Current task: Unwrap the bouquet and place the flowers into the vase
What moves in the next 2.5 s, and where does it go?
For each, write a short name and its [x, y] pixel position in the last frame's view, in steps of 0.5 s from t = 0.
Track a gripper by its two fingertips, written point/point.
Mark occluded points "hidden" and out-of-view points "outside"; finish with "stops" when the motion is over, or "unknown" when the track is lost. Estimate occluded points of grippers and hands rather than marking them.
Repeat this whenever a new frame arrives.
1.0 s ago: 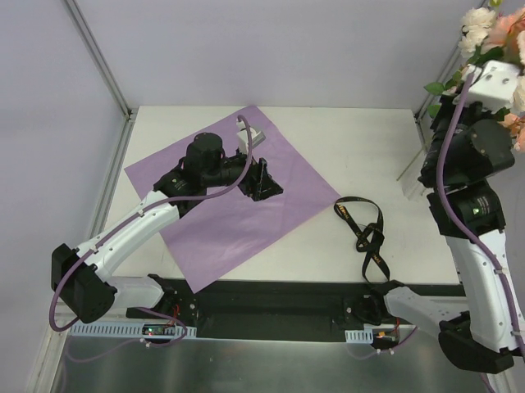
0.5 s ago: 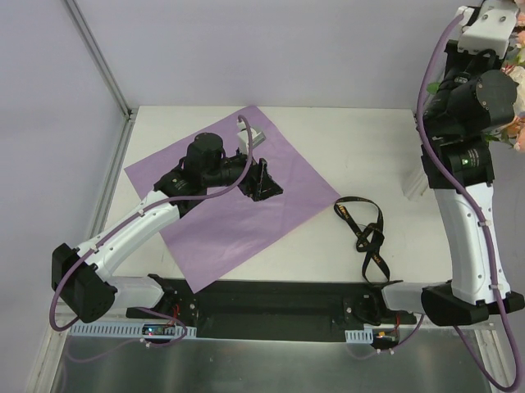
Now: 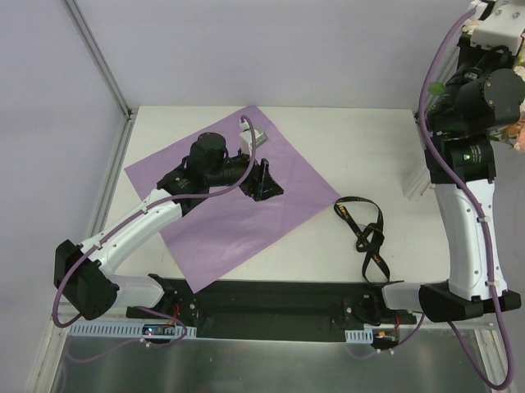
peach rose stem: [500, 47] [489, 67] [485, 84] [482, 95] [477, 105] [469, 111]
robot's right gripper: [513, 36]/[514, 36] [485, 68]/[486, 68] [482, 96]/[483, 97] [473, 112]/[474, 112] [455, 120]/[481, 130] [426, 153]/[461, 170]

